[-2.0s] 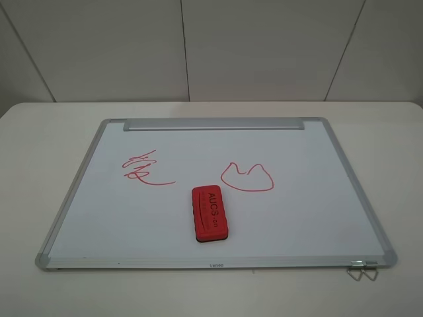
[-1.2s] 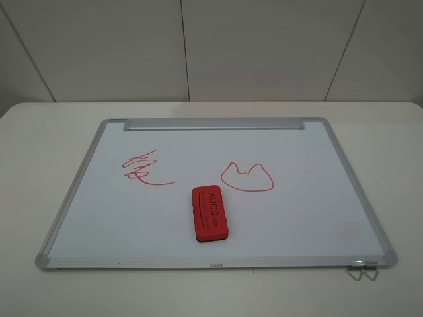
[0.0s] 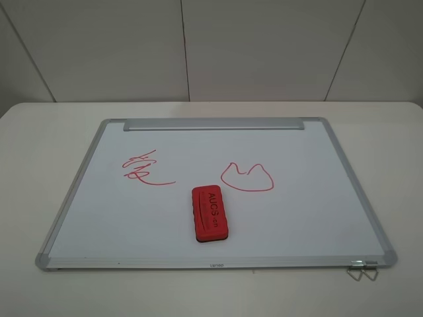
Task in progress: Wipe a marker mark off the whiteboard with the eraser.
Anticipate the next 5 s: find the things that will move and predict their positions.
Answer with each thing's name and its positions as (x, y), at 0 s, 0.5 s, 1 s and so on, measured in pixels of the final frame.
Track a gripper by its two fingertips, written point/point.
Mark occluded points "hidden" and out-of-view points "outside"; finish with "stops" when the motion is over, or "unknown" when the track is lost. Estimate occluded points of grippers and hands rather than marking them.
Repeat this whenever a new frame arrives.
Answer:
black robot gripper: outside (19, 173)/(34, 176) (85, 184)/(132, 187) (150, 196)/(198, 199) (185, 202)/(233, 204) (189, 200)/(238, 197) (187, 202)/(234, 202) (187, 209)/(233, 208) (187, 215)/(232, 213) stops

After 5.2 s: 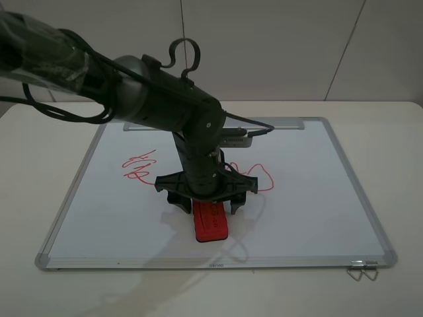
red whiteboard eraser: (210, 213) (211, 214) (173, 172) (127, 160) (115, 162) (133, 170) (158, 177) (155, 173) (122, 157) (140, 159) (167, 170)
black robot gripper: (189, 213)/(233, 214) (193, 214)/(228, 213) (158, 168)/(189, 175) (115, 153)/(142, 164) (106, 154)/(129, 168) (124, 163)/(146, 177) (148, 170)/(171, 183) (144, 167)/(169, 178) (110, 153)/(136, 161) (129, 153)/(154, 164) (157, 163)/(181, 177)

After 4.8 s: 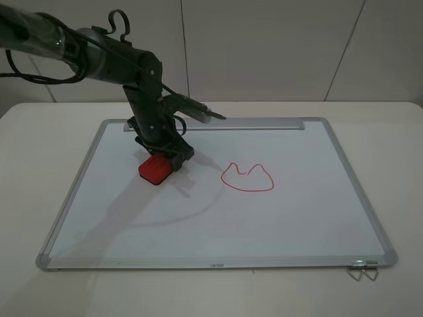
red whiteboard eraser: (162, 164) (178, 180) (182, 189) (138, 194) (112, 205) (104, 212) (98, 219) stops
black robot gripper: (152, 158)/(176, 171) (169, 173)/(192, 188) (171, 180)/(198, 195) (124, 189)/(157, 197) (95, 200)/(133, 202) (86, 204)/(129, 205) (73, 195)/(121, 195) (48, 147)/(102, 147) outside outside outside

